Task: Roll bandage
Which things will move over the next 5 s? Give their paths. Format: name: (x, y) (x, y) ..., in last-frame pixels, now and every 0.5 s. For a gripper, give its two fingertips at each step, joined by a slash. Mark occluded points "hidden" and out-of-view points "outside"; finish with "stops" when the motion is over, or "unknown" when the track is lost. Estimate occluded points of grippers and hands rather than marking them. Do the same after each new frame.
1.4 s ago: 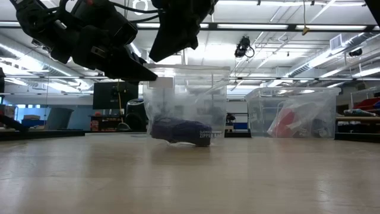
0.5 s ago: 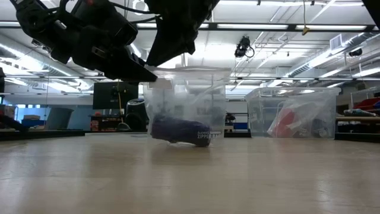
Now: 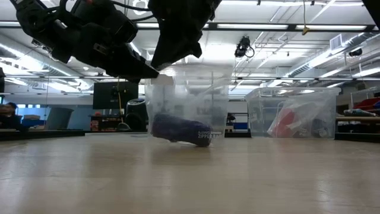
robot's right gripper: (154, 67)/(156, 69) (148, 57)/(153, 62) (151, 63)/(154, 65) (159, 68)/(159, 69) (173, 63)/(173, 63) (159, 49)/(163, 54) (158, 56)/(161, 60) (160, 58)/(162, 60) (160, 58)/(162, 61) (160, 66)/(163, 69) (158, 64)/(160, 67)

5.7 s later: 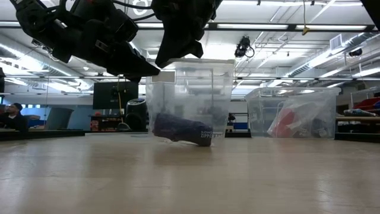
zipper bag with purple bandage: (189, 102) (188, 102) (188, 102) (188, 102) (188, 103) (188, 104) (187, 103) (188, 99) (189, 97) (197, 88) (233, 64)
robot's left gripper: (158, 72)/(158, 72) (159, 72)/(159, 72) (159, 70)/(159, 70) (158, 72)/(158, 72) (158, 73)/(158, 73) (157, 75)/(157, 75) (157, 73)/(157, 73) (158, 67)/(158, 67) (160, 63)/(160, 63) (167, 42)/(163, 37) (165, 21)/(159, 14)
robot's right gripper: (158, 64)/(160, 66) (165, 67)/(166, 68) (178, 64)/(179, 65) (197, 71)/(198, 72) (221, 76)/(221, 76) (235, 76)/(235, 78) (235, 69)/(236, 75) (193, 63)/(197, 68) (193, 65)/(193, 65) (209, 56)/(209, 56) (236, 36)/(236, 36)

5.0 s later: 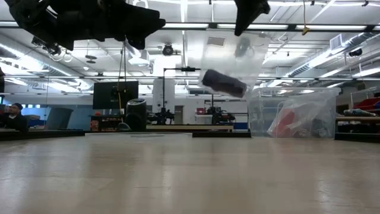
zipper bag with purple bandage: (233, 64) (256, 68) (272, 74) (276, 85) (279, 95) (279, 109) (278, 114) (277, 115) (277, 115) (276, 116) (266, 115)
clear plastic bin: (292, 112) (292, 112) (292, 112) (292, 112) (292, 112) (292, 112) (292, 112) (292, 112) (292, 112) (290, 112) (279, 111)
robot's left gripper: (165, 21)/(159, 14) (164, 20)/(157, 12) (164, 19)/(157, 11) (163, 20)/(157, 11) (163, 20)/(157, 11) (164, 21)/(157, 13) (164, 22)/(158, 14) (164, 23)/(158, 16) (163, 25)/(158, 17) (156, 23)/(150, 16) (156, 25)/(150, 18)
robot's right gripper: (236, 36)/(236, 36) (261, 38)/(261, 38) (270, 54)/(270, 54) (277, 66)/(277, 66) (275, 72)/(275, 72) (283, 88)/(283, 88) (282, 91)/(282, 91) (283, 87)/(288, 87) (242, 76)/(249, 79) (258, 86)/(258, 86) (244, 94)/(244, 94)

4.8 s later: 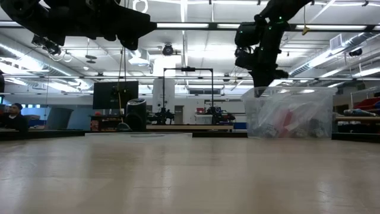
zipper bag with purple bandage: (274, 116) (254, 115) (243, 113) (249, 114) (253, 115) (253, 115) (249, 115) (243, 114) (239, 114) stops
clear plastic bin: (289, 112) (266, 110) (256, 108) (263, 109) (266, 110) (266, 110) (264, 109) (262, 109) stops
robot's left gripper: (156, 25)/(150, 18) (156, 25)/(150, 18) (156, 28)/(150, 21) (157, 31)/(151, 25) (155, 35)/(149, 28) (150, 37)/(142, 30) (149, 40)/(141, 35) (138, 42)/(128, 37) (117, 108)/(109, 111) (119, 134)/(110, 140) (119, 141)/(115, 143)
robot's right gripper: (257, 96)/(257, 96) (225, 83)/(225, 83) (225, 107)/(225, 107) (239, 105)/(239, 105) (245, 76)/(245, 76) (260, 76)/(258, 76) (244, 85)/(242, 86) (223, 66)/(223, 68) (211, 41)/(210, 46) (208, 39)/(207, 43) (207, 38)/(207, 42)

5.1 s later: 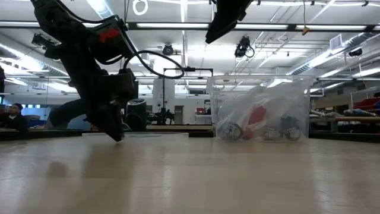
clear lid with black handle: (136, 136) (140, 115) (144, 67) (153, 24) (152, 18) (152, 18) (166, 10) (173, 7) (201, 15) (223, 34) (250, 26)
robot's left gripper: (118, 141)/(118, 142) (130, 109)/(130, 109) (136, 30)/(136, 30) outside outside outside outside outside outside outside outside
robot's right gripper: (207, 38)/(207, 42) (206, 33)/(205, 38) (204, 5)/(204, 9) (179, 16)/(183, 8) (167, 14)/(170, 5) (167, 6)/(168, 4) outside outside (196, 3)/(197, 2) (223, 23)/(223, 22) (247, 12)/(247, 12)

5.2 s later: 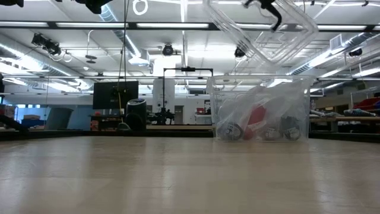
zipper bag with purple bandage: (239, 114) (249, 113) (259, 112) (259, 112) (253, 112) (241, 111) (228, 110) (217, 109) stops
clear plastic bin: (261, 108) (275, 106) (290, 104) (290, 104) (284, 104) (272, 103) (258, 101) (247, 100) stops
clear lid with black handle: (261, 23) (270, 13) (279, 4) (285, 43) (291, 60) (277, 59) (260, 59) (247, 59) stops
robot's left gripper: outside outside outside (131, 4)/outside (132, 5)/outside (133, 7)/outside (135, 10)/(131, 3) (135, 11)/(132, 5) (153, 35)/(151, 32) (173, 39)/(173, 39) (189, 54)/(189, 54)
robot's right gripper: (261, 5)/(261, 6) (267, 22)/(266, 23) outside (275, 43)/(275, 44) (276, 60)/(275, 60) (265, 67)/(264, 68) (246, 46)/(245, 47) (228, 58)/(228, 63) (239, 42)/(239, 43) (240, 68)/(240, 68) (237, 77)/(237, 77)

